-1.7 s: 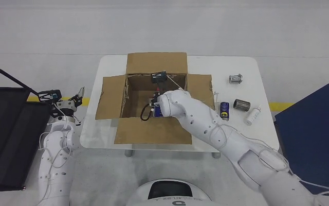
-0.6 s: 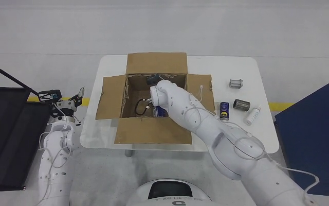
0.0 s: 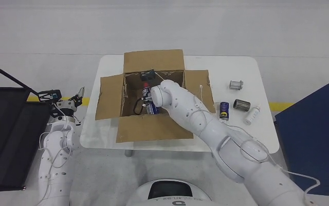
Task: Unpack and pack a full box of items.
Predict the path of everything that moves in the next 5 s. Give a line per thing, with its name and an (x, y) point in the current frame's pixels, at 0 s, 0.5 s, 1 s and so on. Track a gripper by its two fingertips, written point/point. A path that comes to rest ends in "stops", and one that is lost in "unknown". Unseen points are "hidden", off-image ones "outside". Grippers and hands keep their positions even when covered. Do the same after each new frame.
large spray can with red cap: (150, 100) (151, 90) (178, 82) (212, 75) (251, 77) (266, 84) (261, 87) (251, 87) (250, 89) stops
silver flanged metal part: (236, 85) (236, 80) (235, 80) (235, 81) (236, 85) (236, 83) (236, 80) (235, 78) (236, 81) stops
robot's right gripper: (145, 97)/(156, 94) (144, 88)/(156, 84) (185, 68)/(195, 67) (210, 70)/(217, 70) (258, 66)/(257, 75) (277, 79)/(273, 90) (266, 80)/(266, 92) (256, 79)/(258, 91) (255, 82)/(257, 93) stops

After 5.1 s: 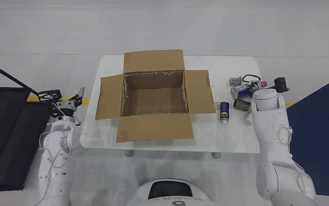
robot's right gripper: (253, 82)/(255, 93) (252, 83)/(255, 94) (253, 81)/(257, 97) (260, 77)/(264, 97) (273, 71)/(277, 98) (271, 72)/(276, 99) (257, 72)/(268, 97) (253, 75)/(266, 98) (253, 80)/(263, 97) (253, 84)/(261, 95) (256, 83)/(262, 94)

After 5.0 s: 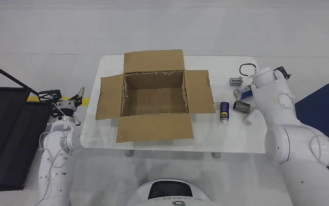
large spray can with red cap: (251, 91) (251, 90) (253, 88) (262, 85) (268, 83) (263, 79) (227, 66) (191, 72) (181, 79) (172, 87) (168, 92)
dark metal cylinder: (242, 107) (242, 107) (242, 106) (242, 104) (242, 102) (242, 100) (243, 98) (243, 96) hidden (244, 93) (244, 93)
robot's right gripper: (256, 83)/(262, 94) (257, 83)/(263, 94) (260, 80)/(265, 92) (268, 75)/(270, 88) (280, 72)/(275, 85) (277, 73)/(272, 85) (230, 49)/(228, 62) (188, 59)/(193, 69) (181, 66)/(188, 73) (170, 74)/(180, 79) (161, 85)/(173, 87)

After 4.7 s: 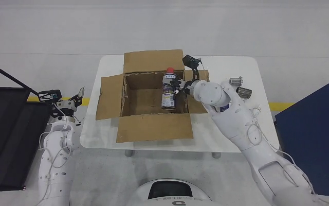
large spray can with red cap: (169, 90) (167, 94) (166, 99) (159, 101) (160, 101) (157, 101) (161, 101) stops
small blue spray can: (225, 112) hidden hidden (225, 112) (225, 112) (225, 112) (225, 112) (225, 112) (225, 112) (225, 112) (213, 103)
robot's right gripper: (165, 80)/(175, 83) (161, 87)/(173, 88) (158, 86)/(180, 89) (174, 76)/(194, 83) (198, 74)/(213, 86) (209, 77)/(224, 88) (211, 101)/(236, 102) (219, 99)/(241, 103) (220, 106)/(234, 107) (221, 108)/(232, 107) (225, 101)/(233, 102)

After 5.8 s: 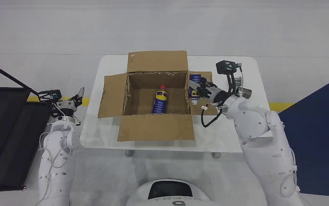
small blue spray can: (195, 89) (175, 92) (171, 101) hidden (180, 96) stops
small white bottle: hidden (253, 115) (253, 115) (253, 115) (253, 115) (253, 115) (253, 115) (243, 106) (219, 89) (193, 97) (169, 105)
robot's right gripper: (191, 81)/(198, 81) (171, 87)/(179, 87) (161, 91)/(180, 90) (185, 77)/(214, 79) (250, 87)/(273, 103) (245, 106)/(270, 119) (249, 112)/(262, 118) (257, 102)/(261, 105) (207, 88)/(213, 87) (169, 92)/(173, 90) (163, 96)/(188, 85)

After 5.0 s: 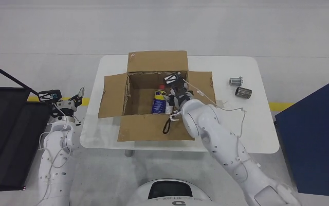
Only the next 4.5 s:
silver flanged metal part: (236, 81) (236, 81) (236, 81) (236, 81) (236, 81) (236, 81) (236, 81) (237, 77) (222, 78) (203, 82)
robot's right gripper: (163, 96)/(187, 86) (220, 70)/(252, 77) (224, 74)/(255, 81) (219, 78)/(247, 80) (222, 79)/(248, 80) (223, 78)/(248, 78) (225, 79)/(245, 78) (231, 75)/(243, 75) (234, 61)/(245, 63) (203, 77)/(214, 71)

